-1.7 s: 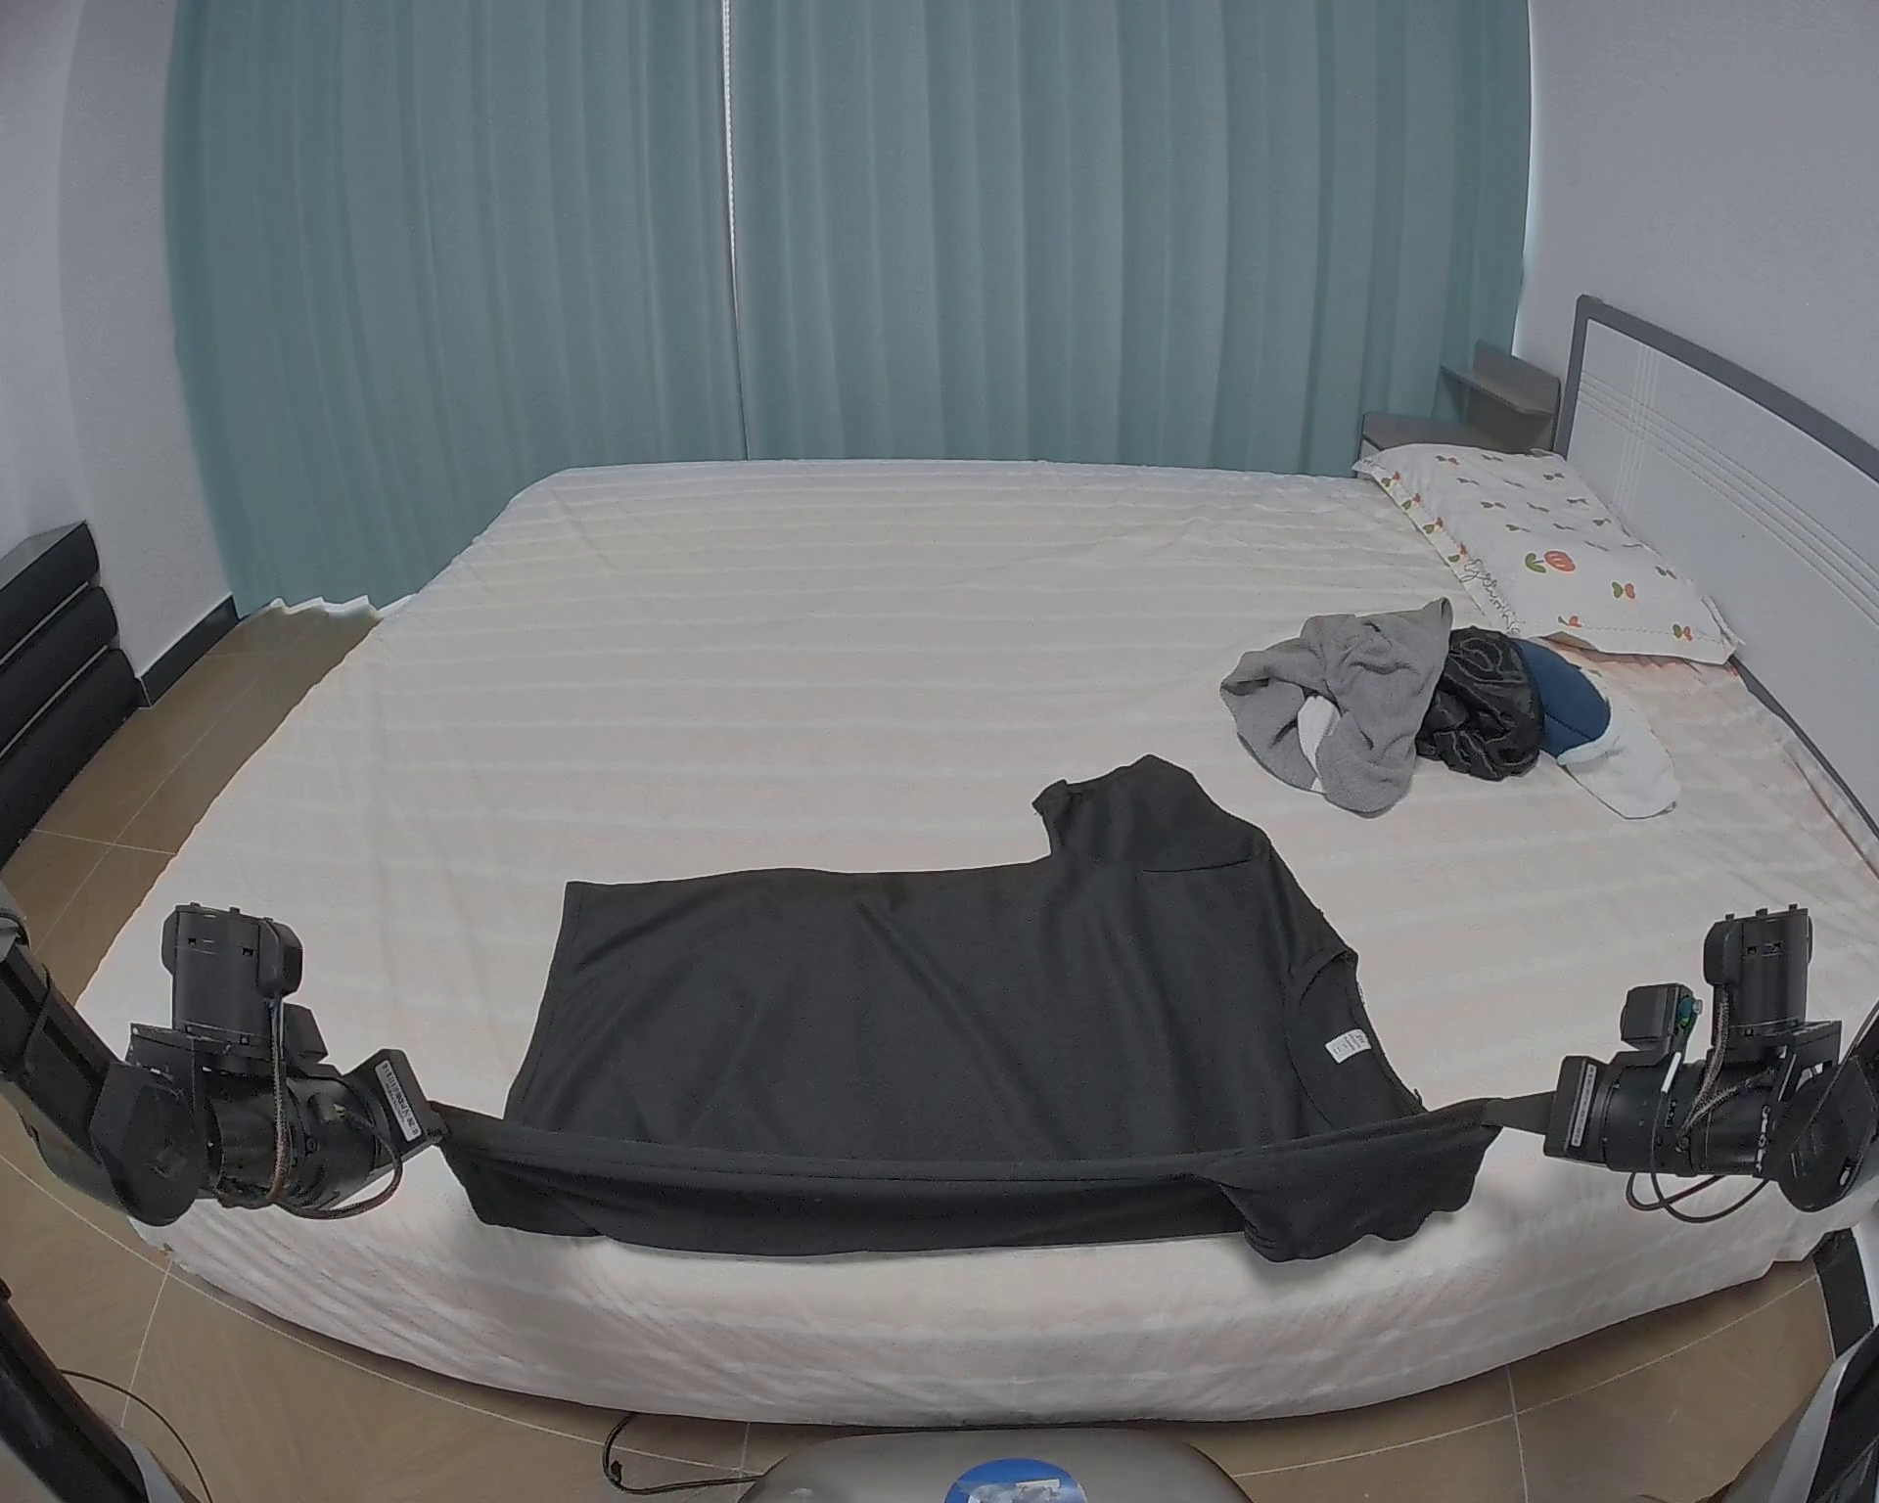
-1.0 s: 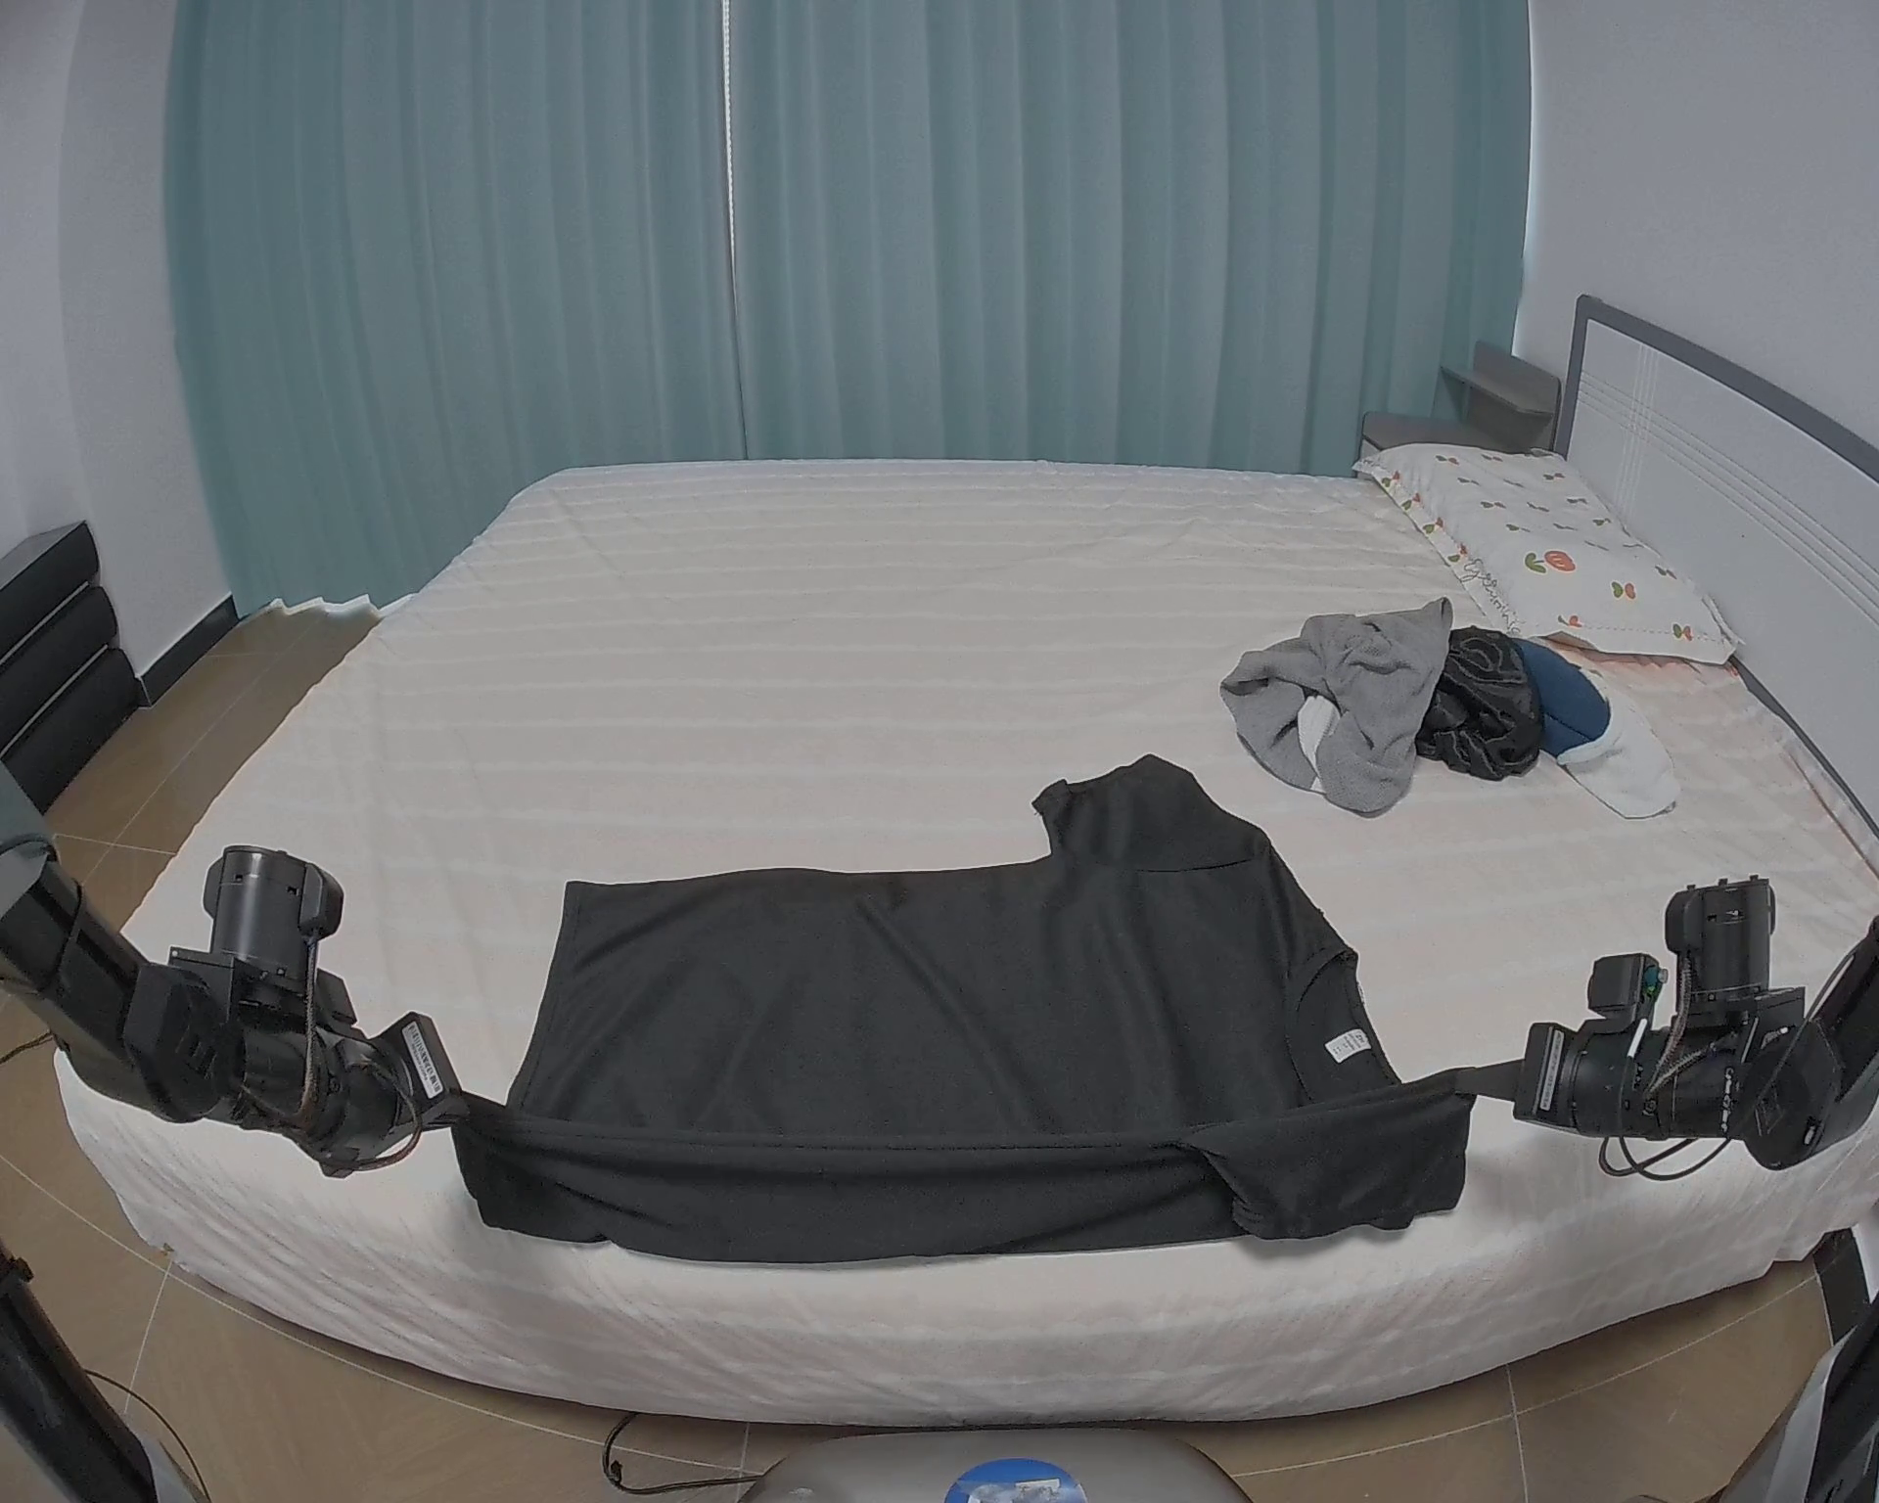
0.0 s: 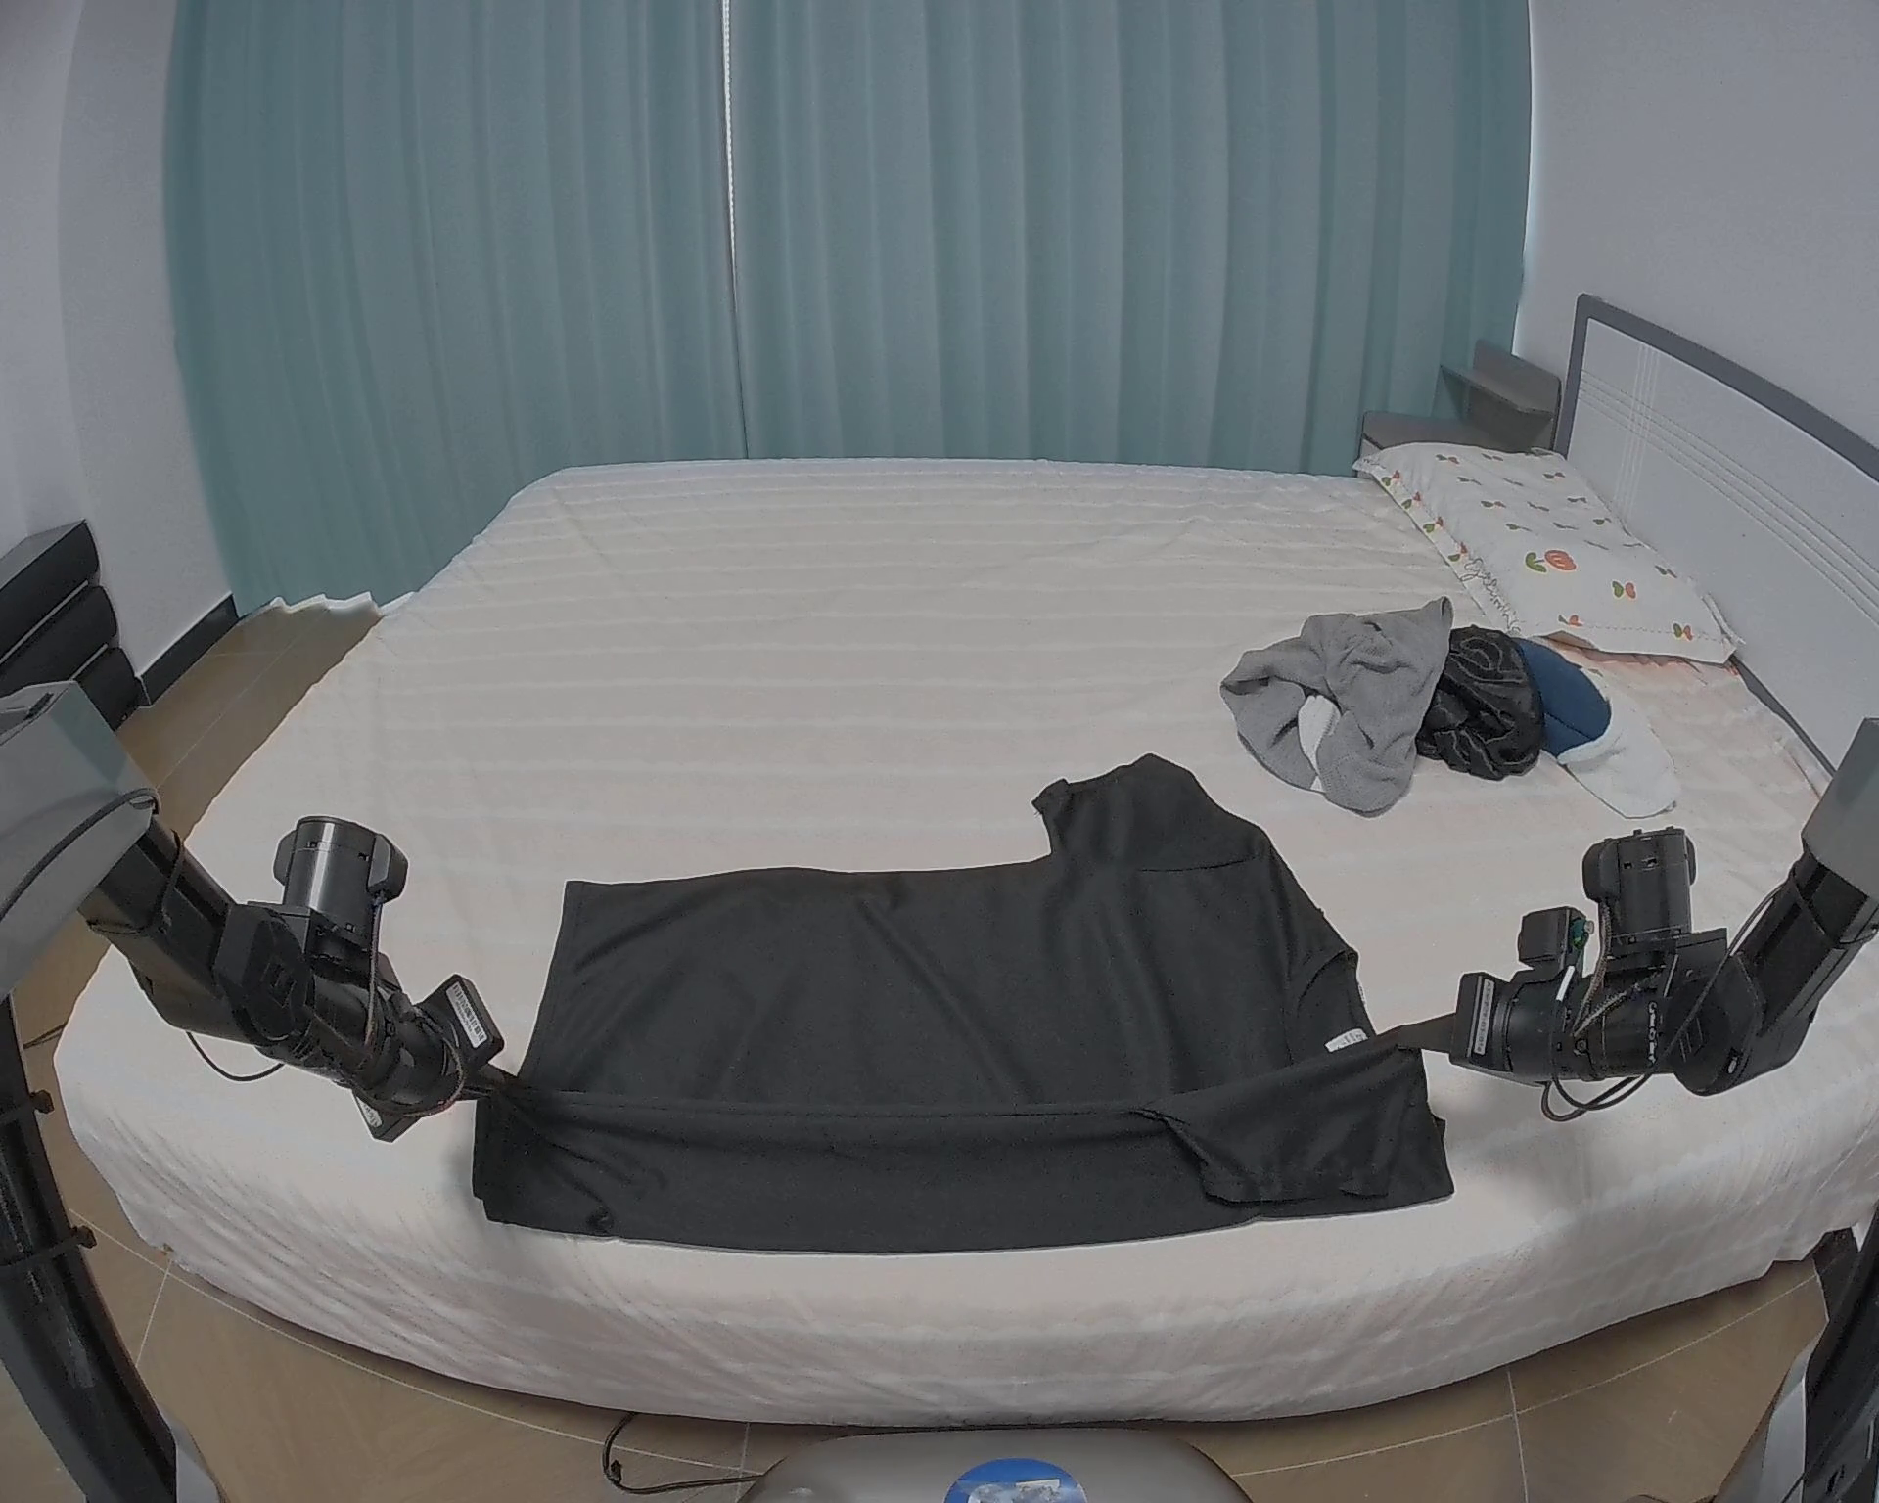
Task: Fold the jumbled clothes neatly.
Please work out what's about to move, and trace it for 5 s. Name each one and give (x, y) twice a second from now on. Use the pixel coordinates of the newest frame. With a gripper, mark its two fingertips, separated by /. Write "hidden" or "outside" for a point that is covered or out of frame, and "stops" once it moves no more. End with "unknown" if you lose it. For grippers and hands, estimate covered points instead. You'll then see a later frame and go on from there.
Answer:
black T-shirt: (978, 1042) (978, 1042) (978, 1042) (978, 1042) (985, 1040) (1005, 1048) (1016, 1079) (1016, 1104) stops
robot's left gripper: (494, 1088)/(500, 1083) (513, 1075)/(519, 1070) (483, 1112)/(568, 1025) (465, 1108)/(545, 1010) (459, 1101)/(533, 1000) (460, 1101)/(532, 996) (478, 1127)/(557, 1028) (527, 1130)/(623, 1058) (528, 1145)/(629, 1082) (569, 1135)/(576, 1131) (523, 1120)/(529, 1116)
robot's right gripper: (1404, 1022)/(1408, 1024) (1386, 1005)/(1390, 1006) (1335, 972)/(1413, 1020) (1368, 957)/(1426, 1056) (1375, 977)/(1425, 1080) (1374, 983)/(1425, 1086) (1373, 984)/(1426, 1085) (1374, 977)/(1426, 1077) (1374, 981)/(1429, 1077) (1378, 986)/(1438, 1072) (1387, 1001)/(1457, 1064)

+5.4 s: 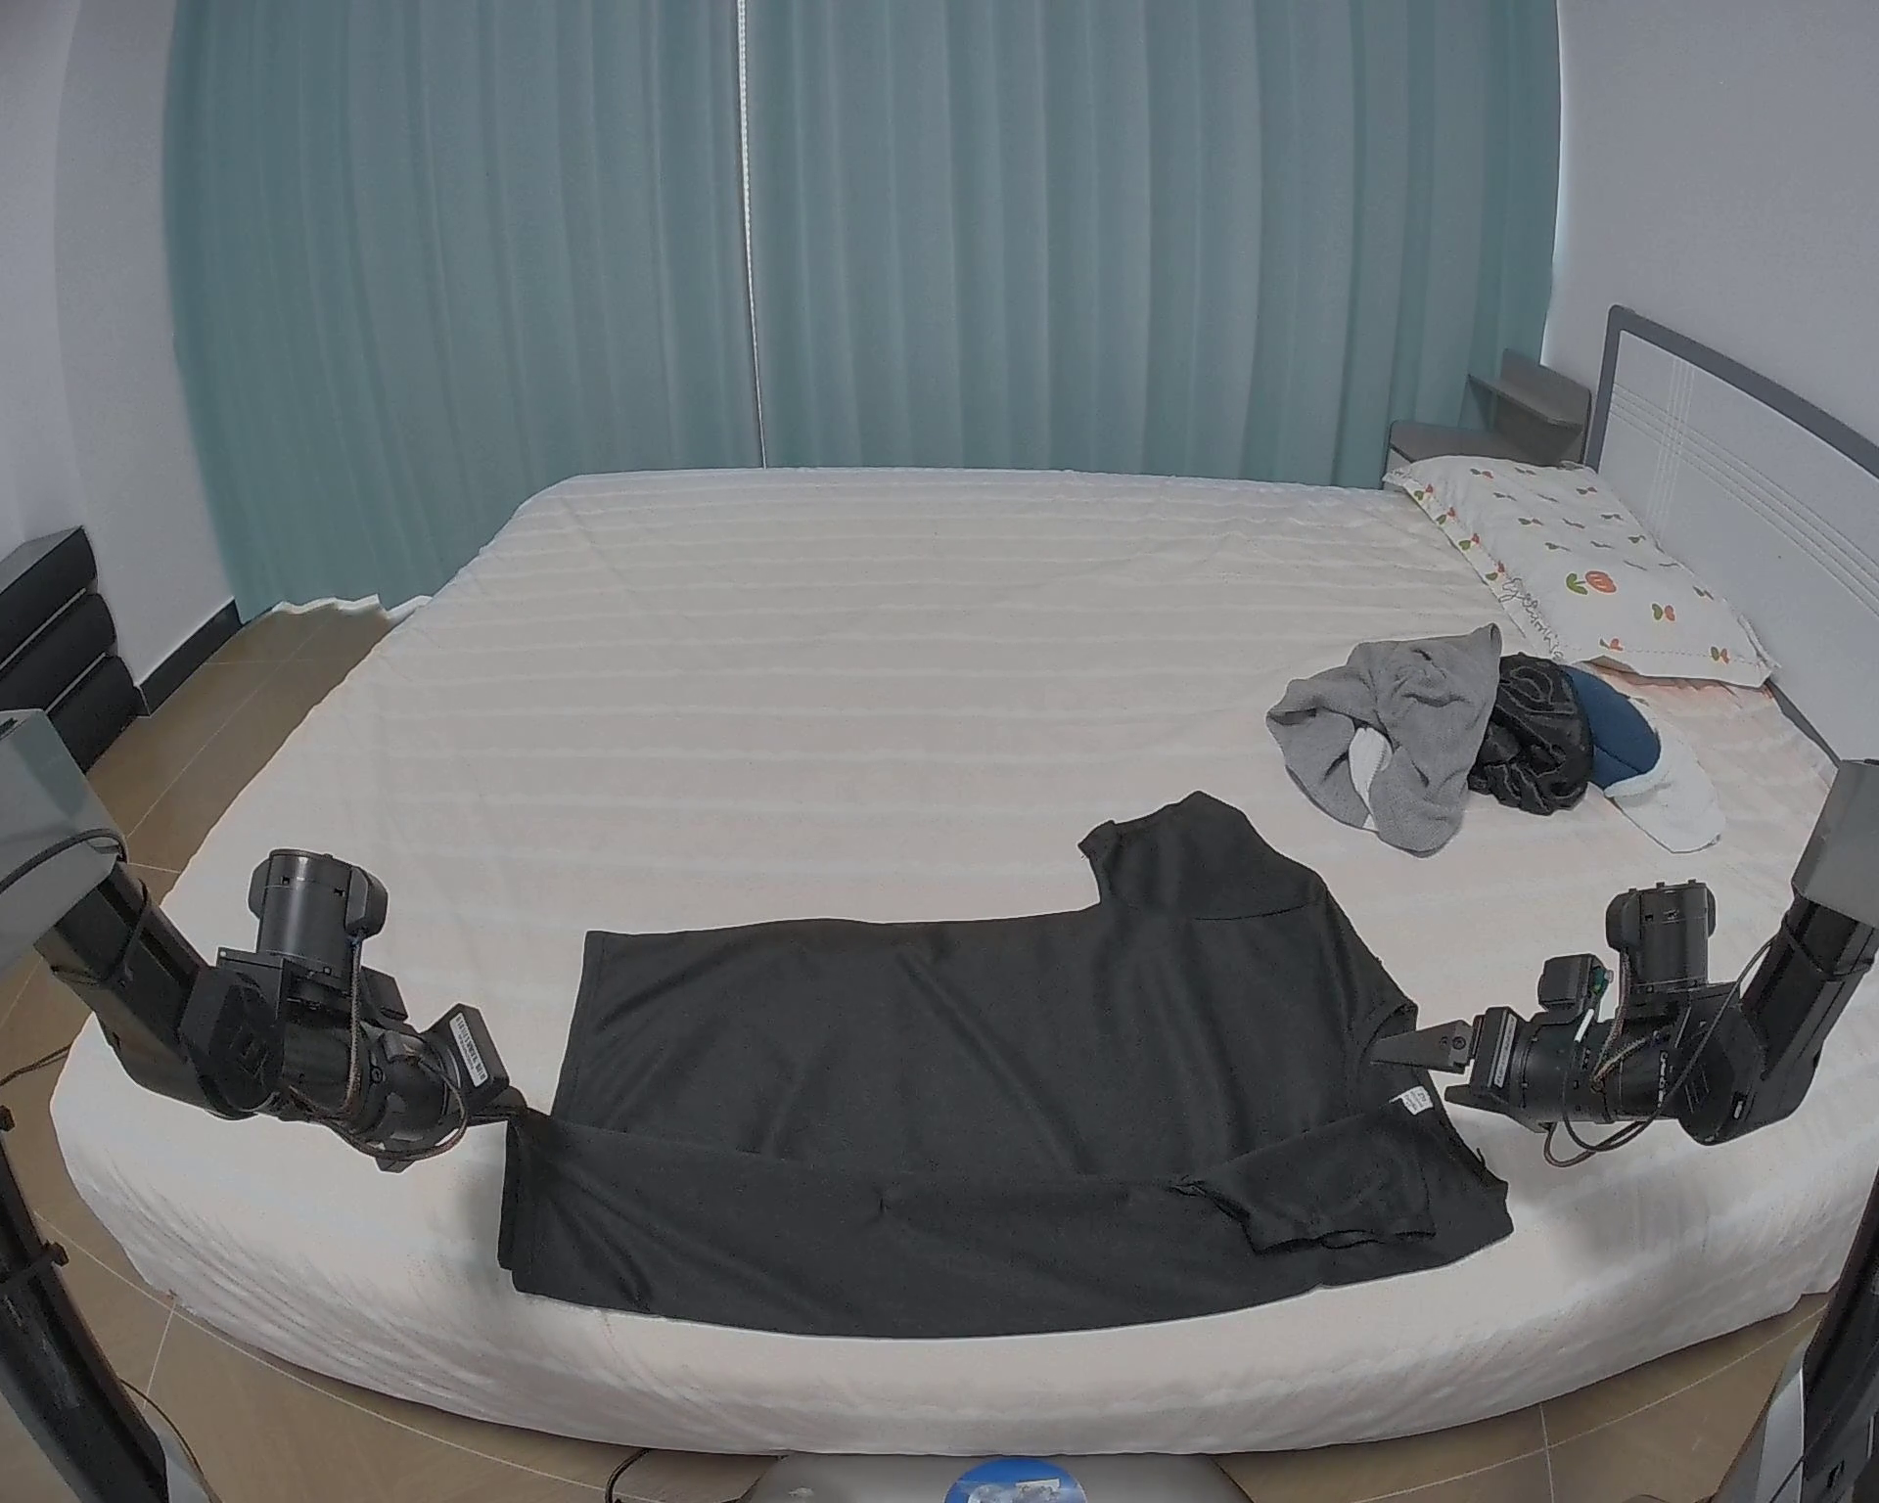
robot's left gripper: (515, 1110)/(520, 1105) (515, 1106)/(520, 1102) (515, 1106)/(520, 1101) (510, 1112)/(516, 1108) (499, 1109)/(505, 1105) (476, 1118)/(482, 1114) (451, 1155)/(457, 1150) (444, 1170)/(450, 1166) (469, 1135)/(475, 1131) (513, 1118)/(519, 1114) (546, 1113)/(552, 1109)
robot's right gripper: (1378, 1045)/(1449, 1084) (1349, 1063)/(1419, 1096) (1385, 1105)/(1389, 1106) (1426, 1072)/(1430, 1073) (1489, 1044)/(1492, 1046) (1510, 1045)/(1513, 1047) (1522, 1061)/(1525, 1063) (1552, 1072)/(1555, 1074) (1532, 1059)/(1534, 1060) (1469, 1049)/(1472, 1051) (1430, 1049)/(1433, 1051)

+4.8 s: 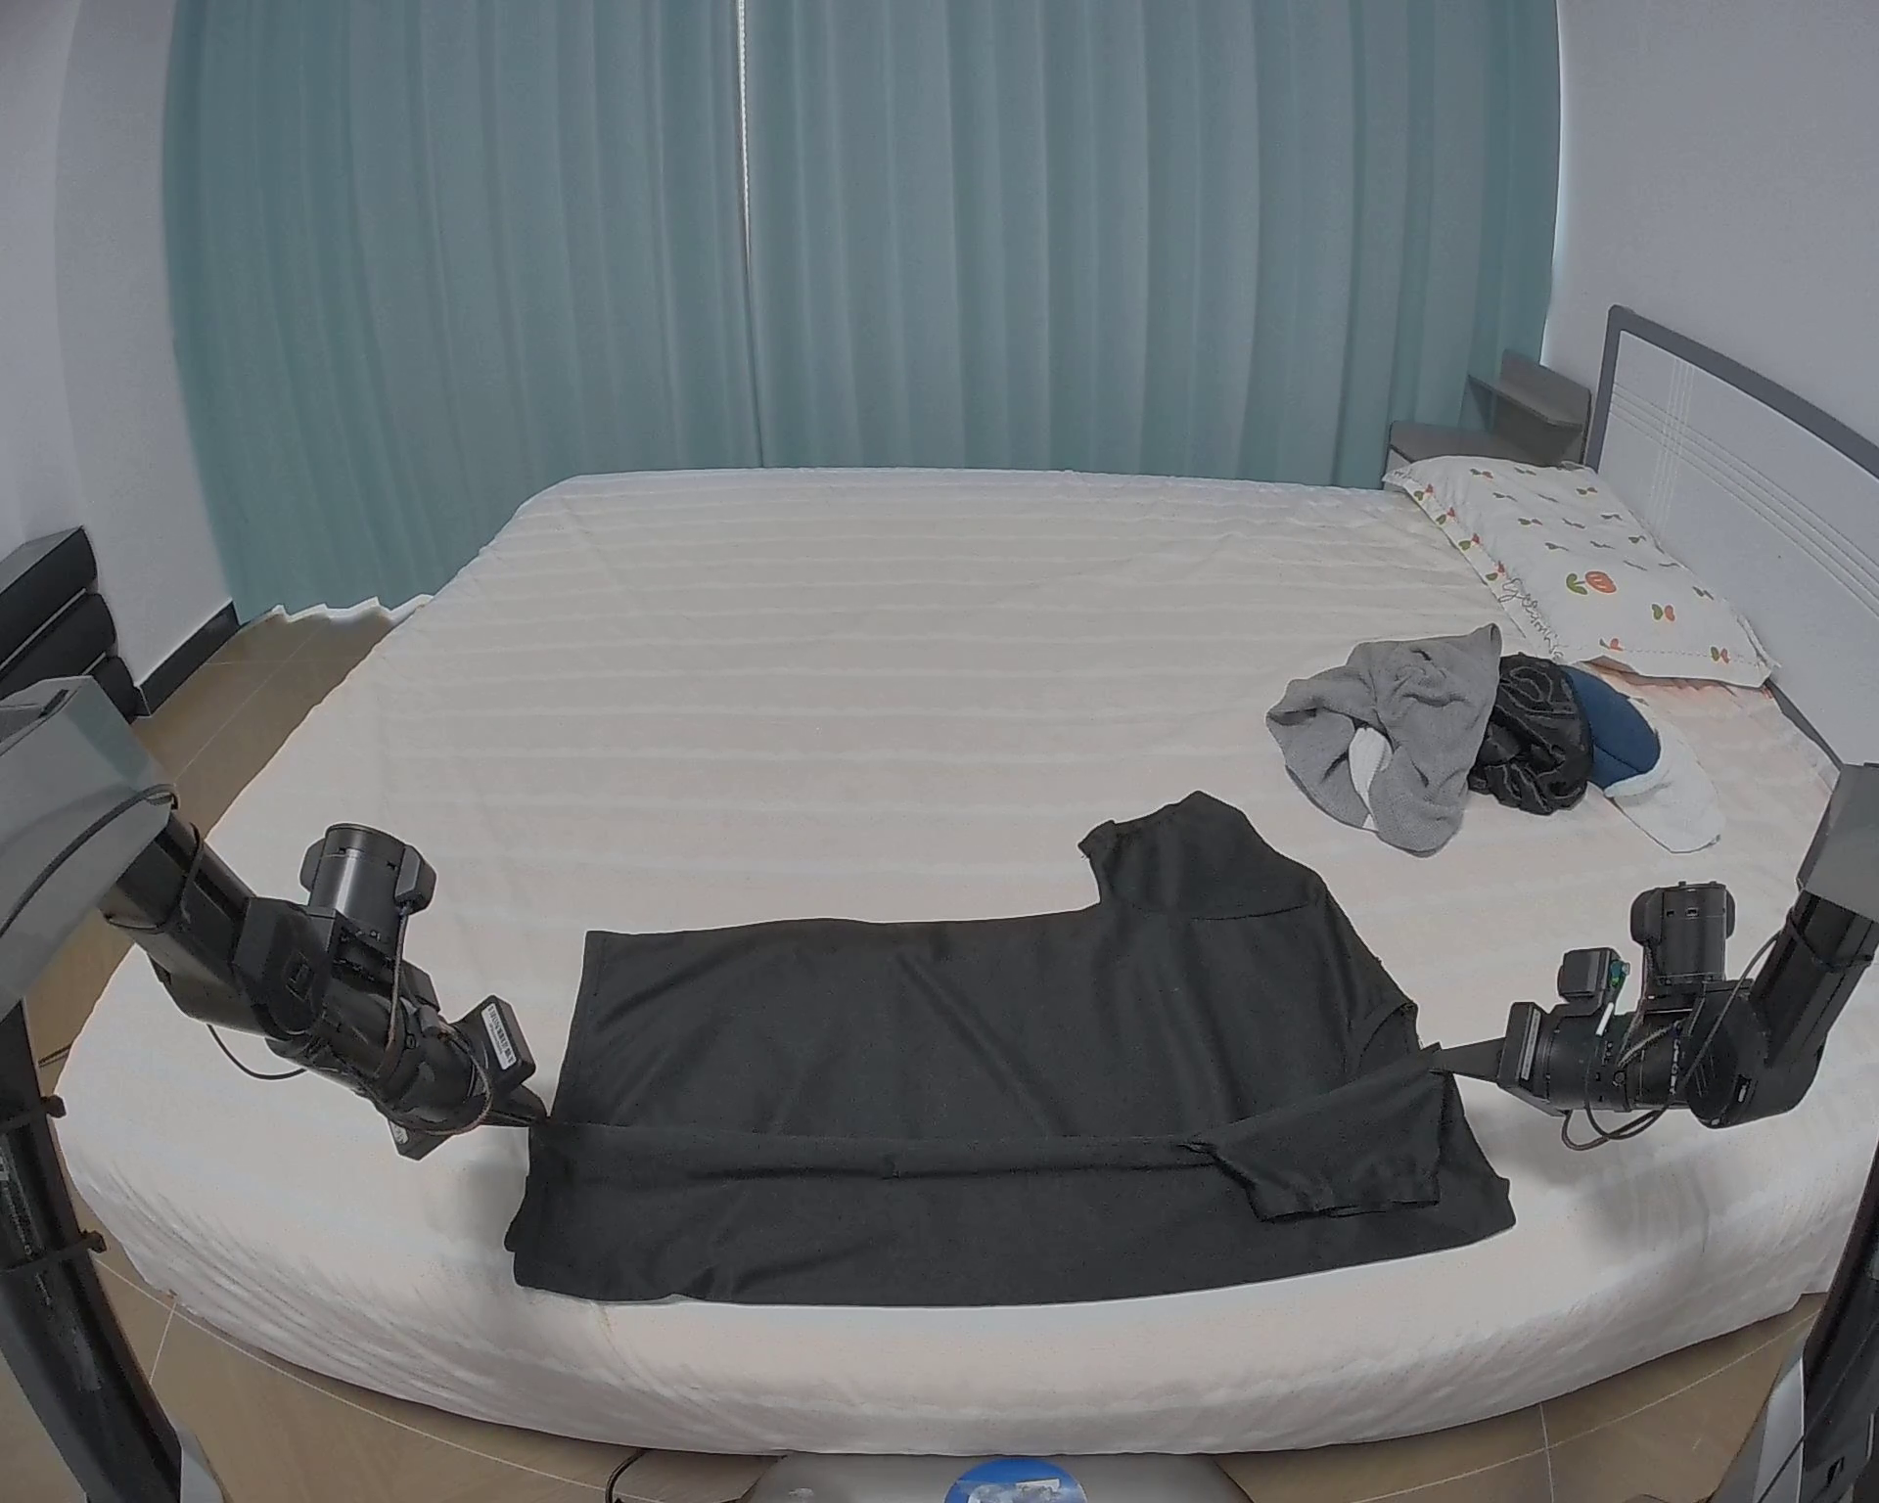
black T-shirt: (1019, 1092) (1019, 1092) (1020, 1091) (1023, 1087) (1016, 1091) (1009, 1095) (991, 1100) (973, 1108) (974, 1124) stops
robot's left gripper: (538, 1115)/(543, 1111) (535, 1128)/(570, 1101) (492, 1138)/(582, 1050) (490, 1140)/(579, 1048) (504, 1140)/(591, 1042) (511, 1124)/(594, 1021) (519, 1125)/(602, 1022) (516, 1105)/(594, 995) (510, 1064)/(584, 953) (503, 977)/(582, 886) (522, 965)/(600, 895)
robot's right gripper: (1437, 1048)/(1441, 1049) (1409, 1046)/(1443, 1067) (1403, 1005)/(1451, 1073) (1399, 998)/(1438, 1073) (1391, 1006)/(1432, 1080) (1387, 1008)/(1428, 1082) stops

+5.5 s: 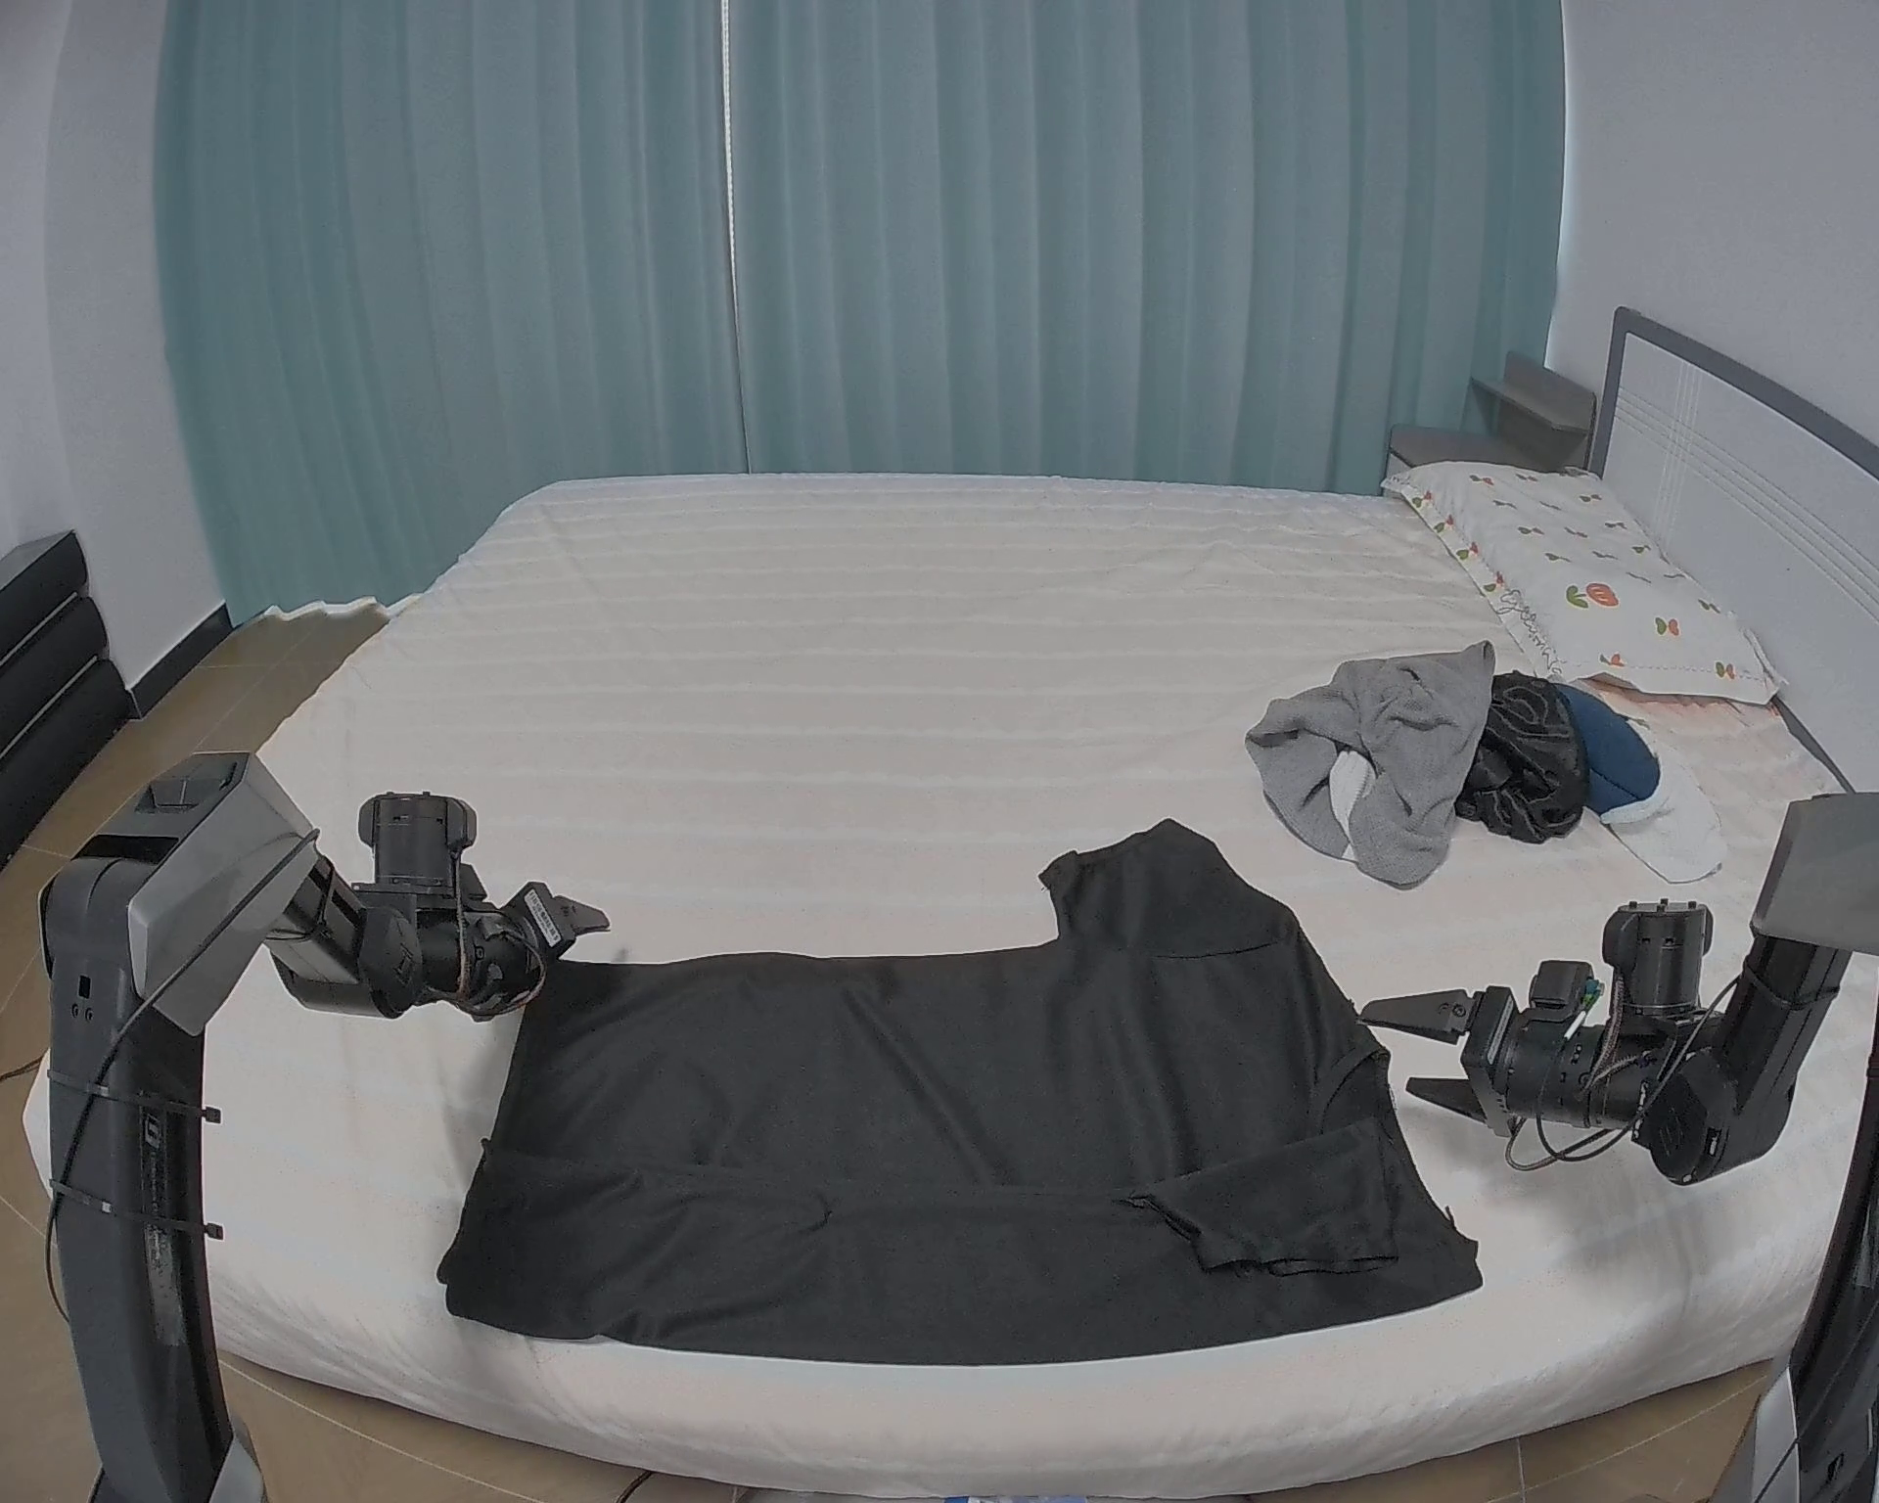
robot's left gripper: (552, 970)/(595, 932) (545, 929)/(550, 924) (537, 917)/(542, 911) (536, 919)/(541, 913) (537, 918)/(542, 912) (530, 913)/(535, 907) (518, 897)/(523, 891) (516, 900)/(521, 894) stops
robot's right gripper: (1370, 993)/(1415, 1063) (1326, 883)/(1383, 952) (1267, 836)/(1340, 894) (1225, 842)/(1303, 896) (1261, 883)/(1266, 887) (1293, 856)/(1297, 860) (1320, 808)/(1323, 812) (1332, 805)/(1335, 809) (1346, 825)/(1349, 829) (1349, 839)/(1352, 843) (1368, 828)/(1371, 832)

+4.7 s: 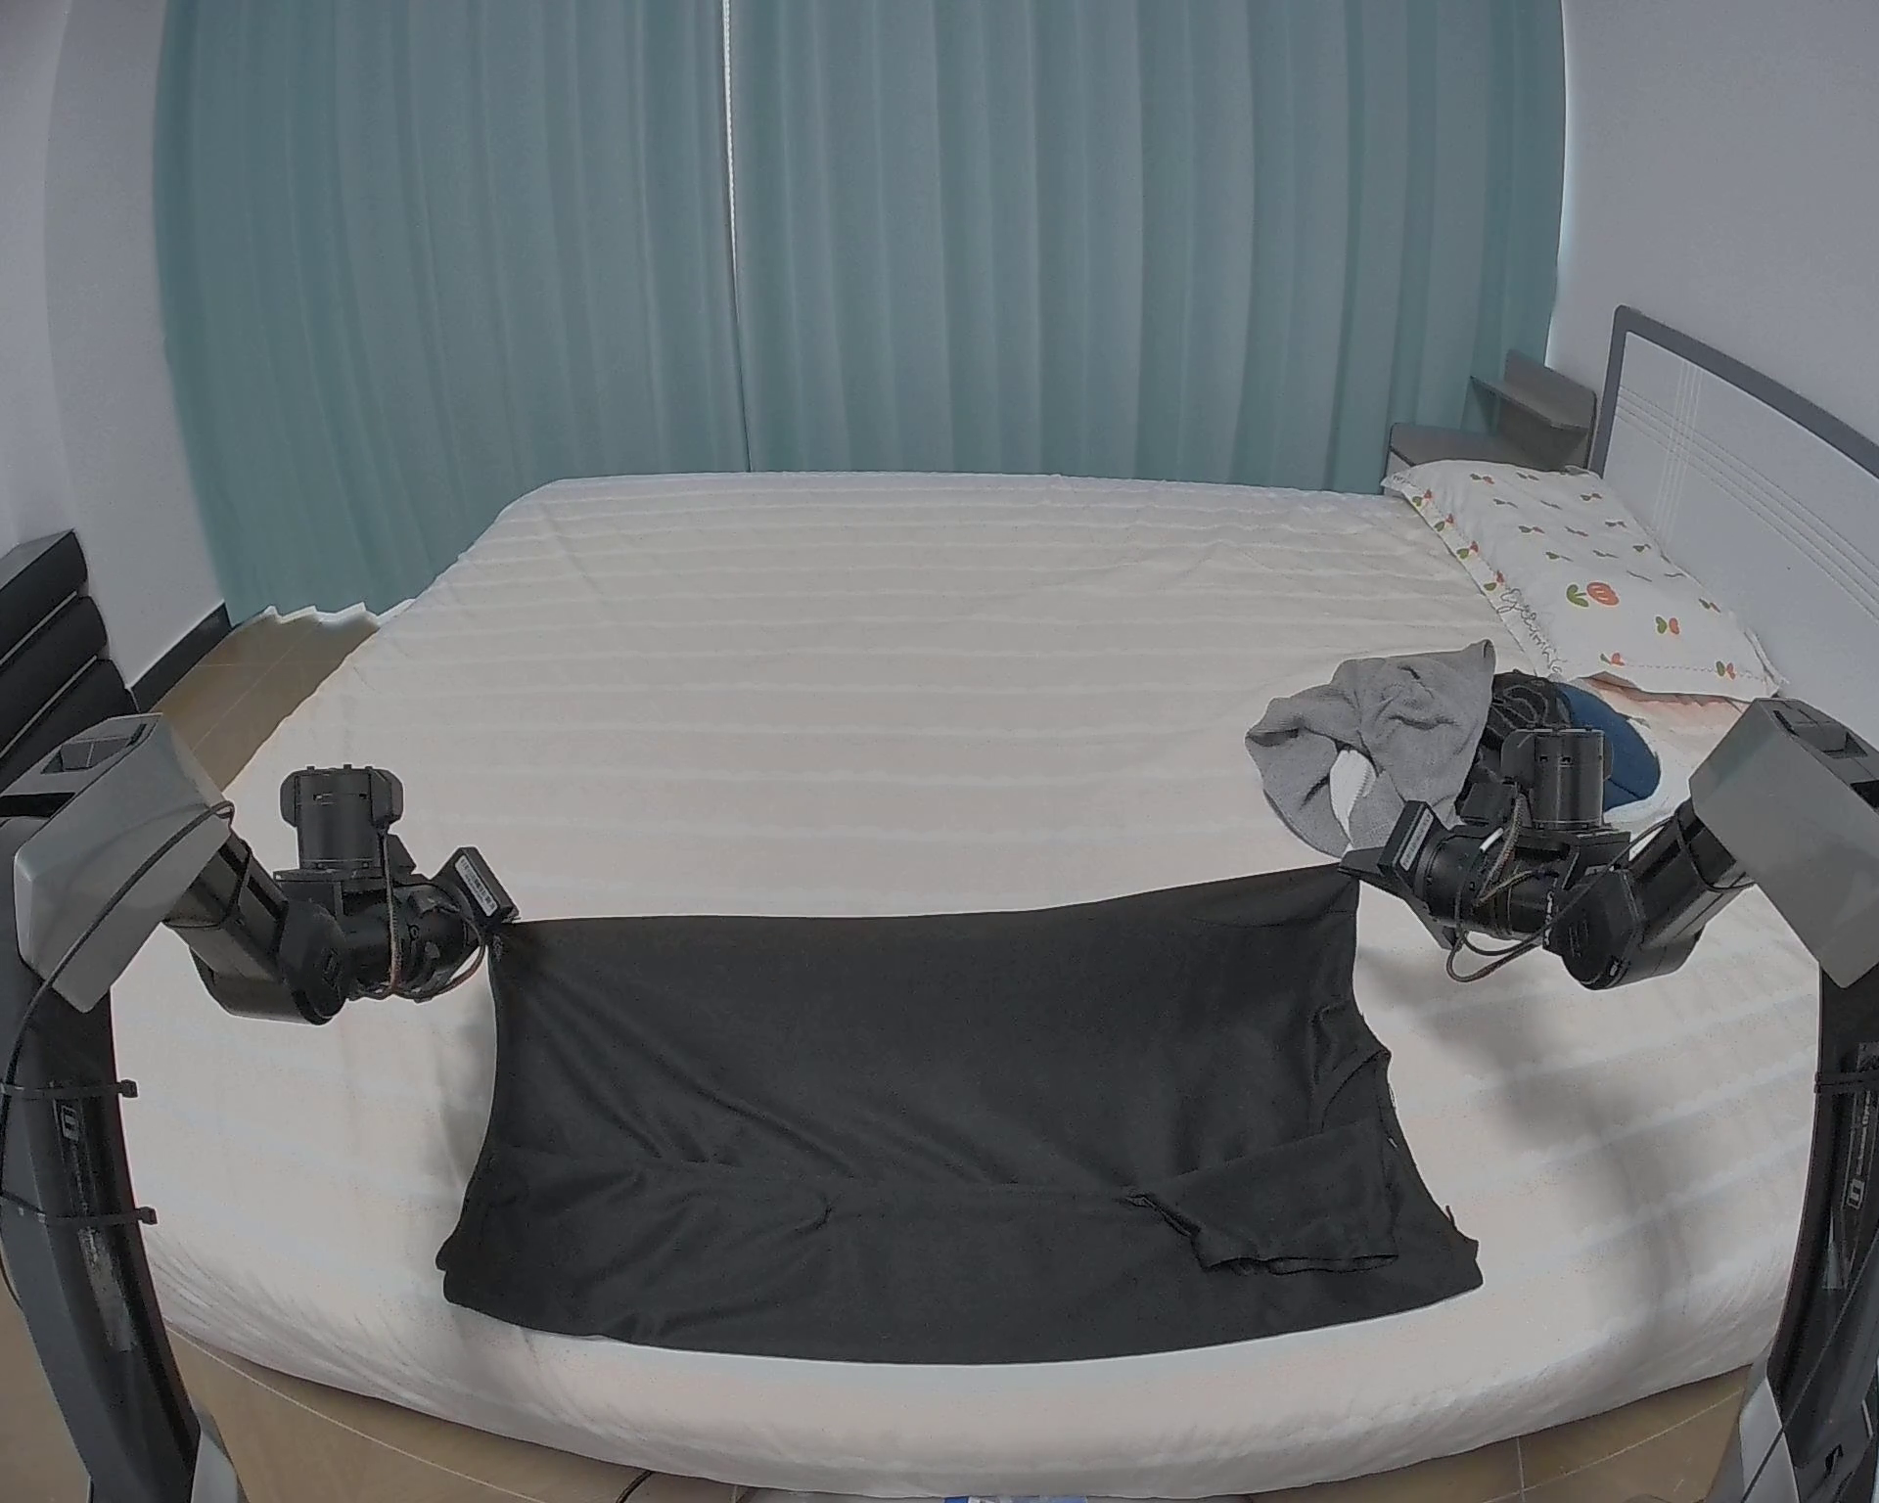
black T-shirt: (951, 1124) (951, 1110) (954, 1133) (960, 1171) (966, 1189) stops
robot's left gripper: (507, 923)/(512, 918) (512, 897)/(517, 891) (511, 939)/(516, 934) (501, 1024)/(508, 1020) (507, 1108)/(514, 1106) (518, 1134)/(533, 1130) (470, 1139)/(571, 1110) (456, 1116)/(540, 1054) stops
robot's right gripper: (1356, 850)/(1359, 854) (1369, 824)/(1372, 828) (1374, 872)/(1377, 876) (1390, 977)/(1394, 979) (1389, 1052)/(1393, 1053) (1375, 1099)/(1380, 1100) (1345, 1046)/(1421, 1076) (1314, 998)/(1389, 1029) (1276, 1011)/(1354, 1039) (1313, 1047)/(1332, 1051) (1351, 1059)/(1355, 1060)

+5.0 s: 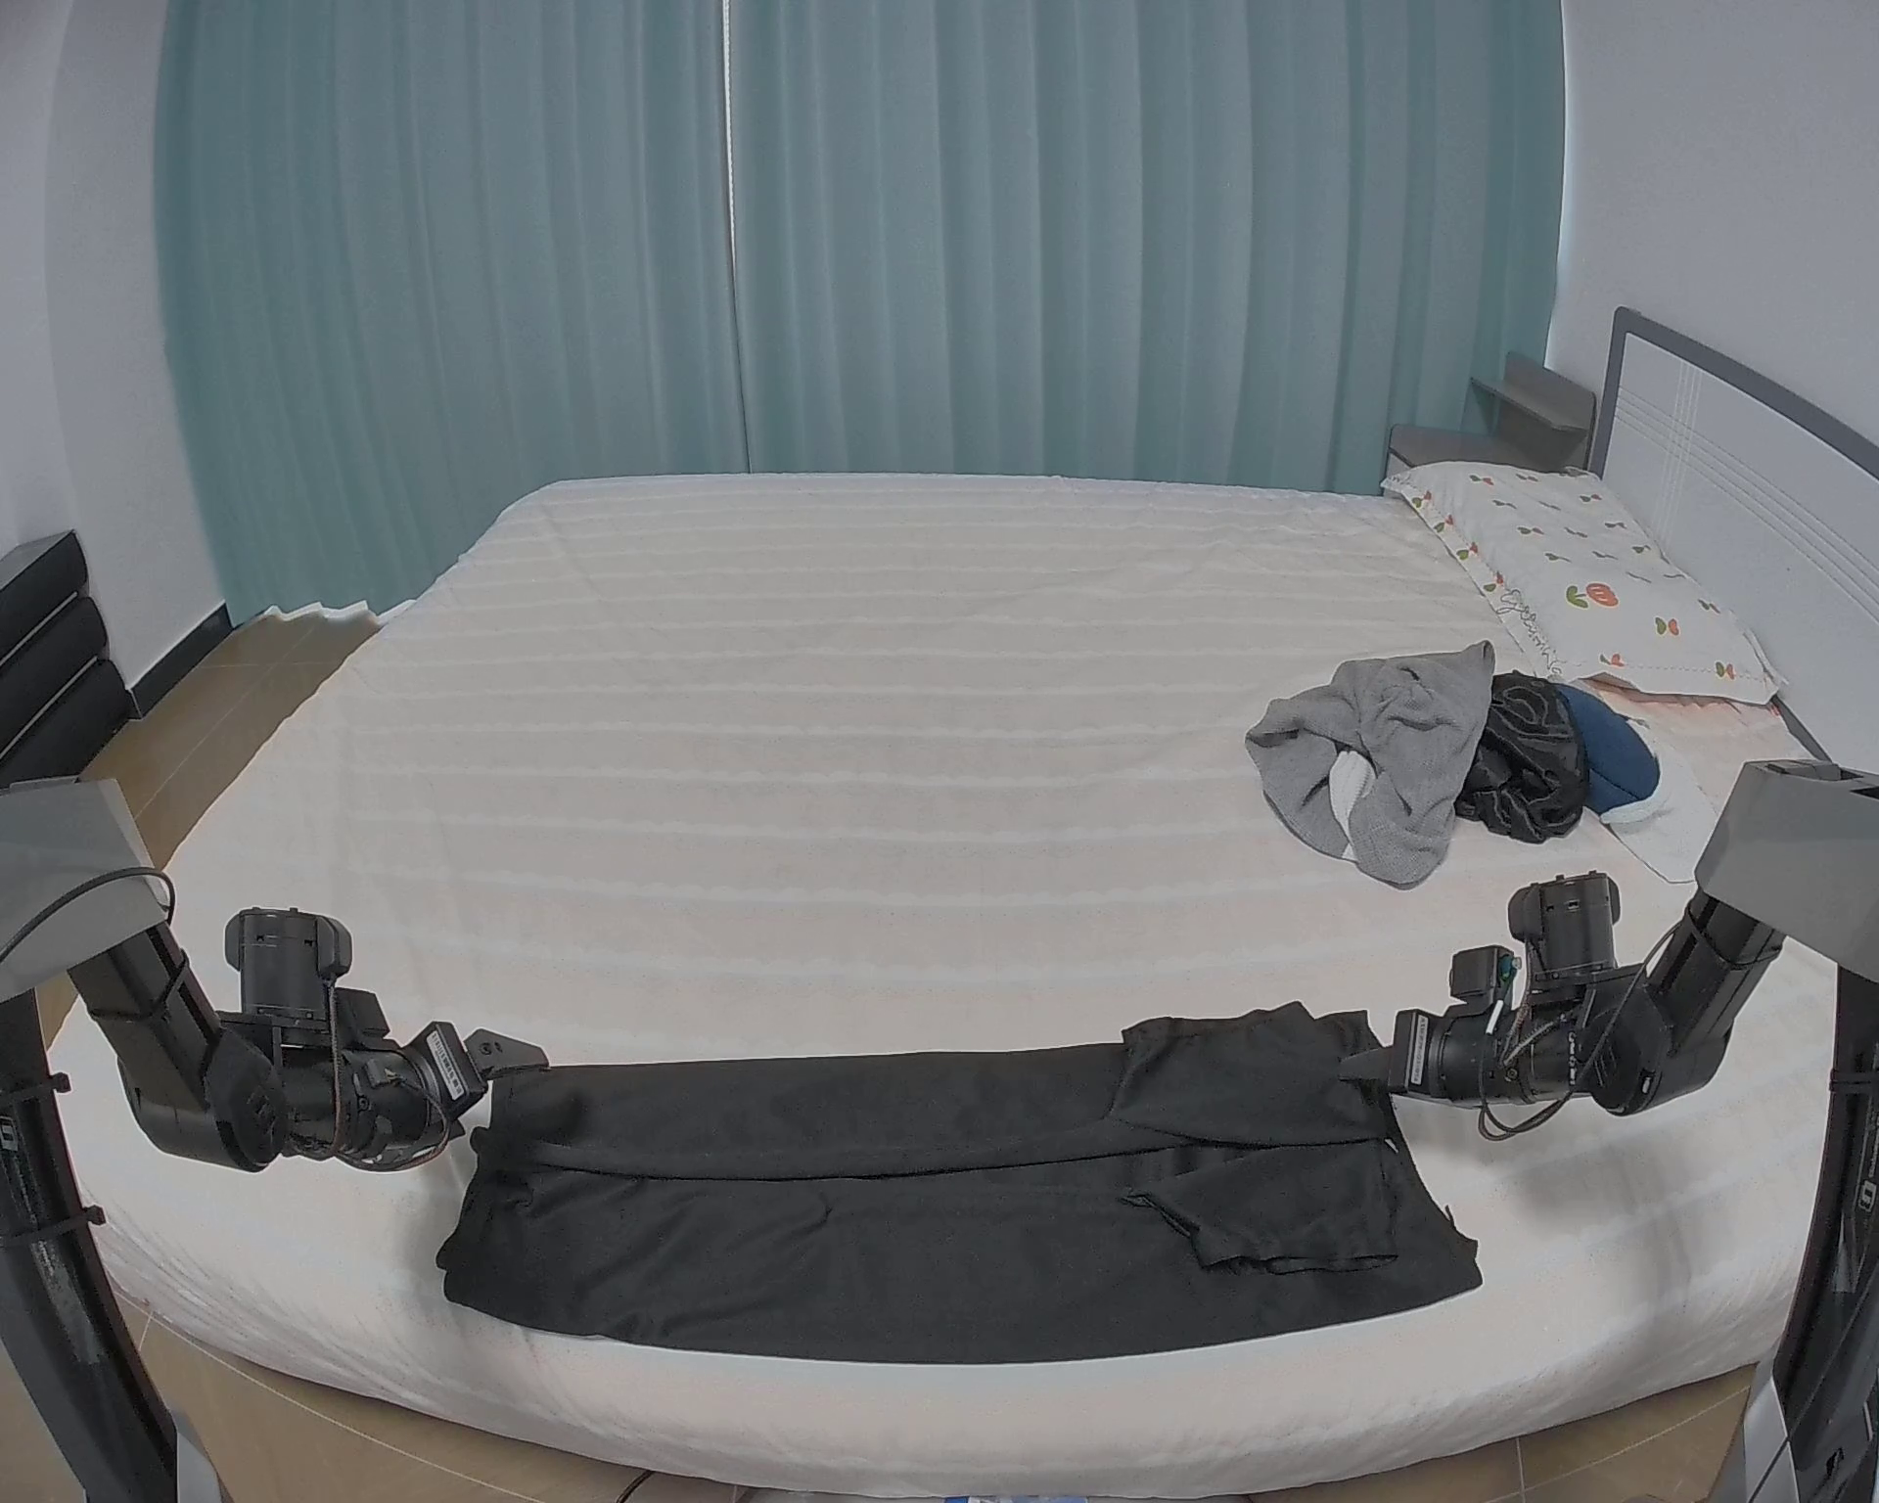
black T-shirt: (966, 1195) (965, 1196) (963, 1197) (963, 1198) (963, 1198) (962, 1196) (956, 1188) (951, 1180) (947, 1162) (944, 1136) (943, 1118)
robot's left gripper: (460, 1127)/(542, 1062) (462, 1140)/(544, 1075) (505, 1124)/(526, 1108) (506, 1079)/(510, 1074) (499, 1057)/(504, 1053) (499, 1056)/(503, 1051) (499, 1056)/(503, 1051) (486, 1012)/(490, 1007) (468, 916)/(472, 911) (461, 930)/(465, 925) (472, 891)/(475, 886)
robot's right gripper: (1351, 1059)/(1355, 1060) (1368, 1089)/(1373, 1090) (1331, 1059)/(1405, 1095) (1347, 1040)/(1427, 1110) (1322, 1062)/(1407, 1134) (1303, 1068)/(1392, 1138) (1347, 1101)/(1353, 1106) (1350, 1022)/(1355, 1027) (1360, 901)/(1364, 907) (1361, 902)/(1364, 907) (1344, 836)/(1347, 842)

